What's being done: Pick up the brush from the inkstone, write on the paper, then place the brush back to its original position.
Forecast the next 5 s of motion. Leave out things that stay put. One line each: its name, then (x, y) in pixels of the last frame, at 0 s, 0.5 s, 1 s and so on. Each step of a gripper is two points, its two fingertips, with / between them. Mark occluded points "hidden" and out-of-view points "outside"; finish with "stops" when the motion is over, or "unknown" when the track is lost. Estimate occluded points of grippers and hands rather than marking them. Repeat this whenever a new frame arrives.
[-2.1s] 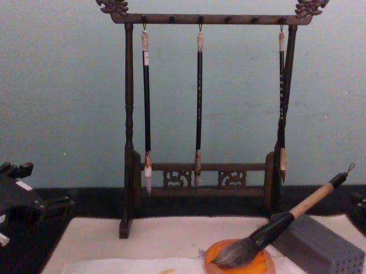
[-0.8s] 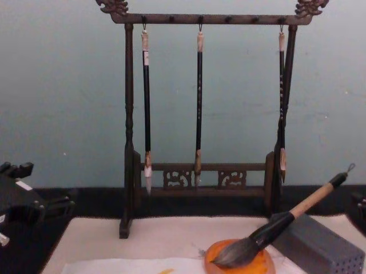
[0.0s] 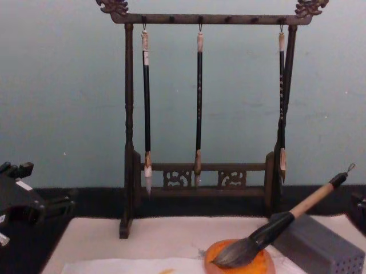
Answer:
robot's right gripper: (354, 194)/outside (364, 166)/outside outside outside (346, 163)/outside (331, 161)/(353, 192) (318, 167)/(338, 199) (310, 173)/(333, 202) (309, 169)/(332, 198) (311, 171)/(330, 196) (316, 178)/(325, 190)

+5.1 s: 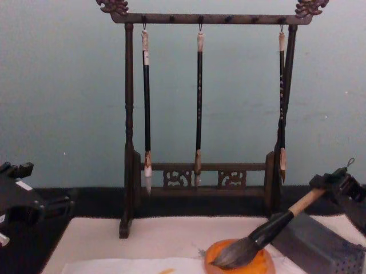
large calligraphy brush with wooden handle: (278, 221) (277, 218) (284, 203) (291, 185) (287, 169) (266, 164) (252, 180) (237, 196) (228, 212) (239, 218) (243, 210)
robot's right gripper: (318, 180)/(324, 188) (319, 179)/(323, 185) (317, 156)/(321, 162) (323, 120)/(327, 126) (314, 85)/(319, 89) (270, 80)/(276, 80) (226, 88)/(233, 87) (215, 99)/(222, 97) (225, 115)/(232, 114) (246, 127)/(253, 125) (250, 118)/(257, 116)

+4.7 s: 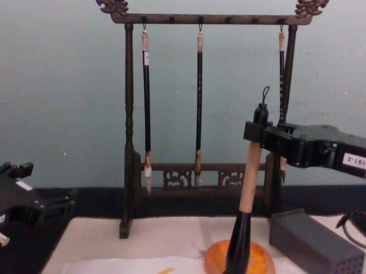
large calligraphy brush with wooden handle: (244, 219) (242, 204) (225, 200) (206, 212) (214, 224) (224, 218) (229, 210) (234, 192) (244, 173) (254, 169) (265, 173)
robot's right gripper: (250, 125)/(257, 123) (245, 108)/(251, 107) (226, 95)/(233, 95) (205, 114)/(212, 114) (221, 131)/(229, 130) (234, 127)/(241, 126) (243, 120)/(250, 119) (238, 92)/(245, 93) (253, 75)/(259, 78) (290, 79)/(295, 85) (314, 106)/(319, 112)

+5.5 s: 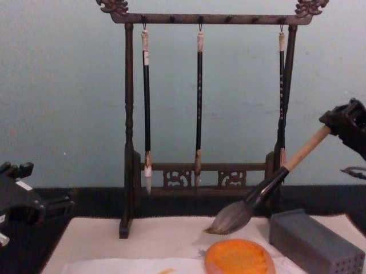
large calligraphy brush with wooden handle: (276, 176) (277, 191) (284, 204) (285, 206) (285, 213) (286, 219) (289, 223) (291, 224) (292, 224) (293, 226) (296, 229)
robot's right gripper: (330, 117)/(335, 124) (334, 137)/(339, 145) (347, 153)/(352, 161) (352, 165)/(356, 173) (350, 171)/(354, 180) (354, 178)/(358, 187) (357, 182)/(361, 190) (360, 185)/(365, 194) (360, 183)/(365, 192) (358, 180)/(365, 194) (353, 170)/outside

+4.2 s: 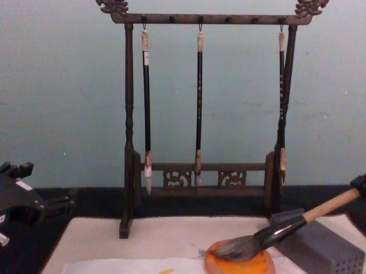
large calligraphy brush with wooden handle: (292, 224) (295, 227) (297, 230) (298, 232) (299, 233) (301, 239) (302, 241) (302, 244) stops
robot's right gripper: (361, 183)/(365, 192) (356, 176)/outside (353, 168)/outside (364, 168)/outside outside outside (339, 128)/outside (309, 133)/(352, 133) (299, 134)/(341, 134) stops

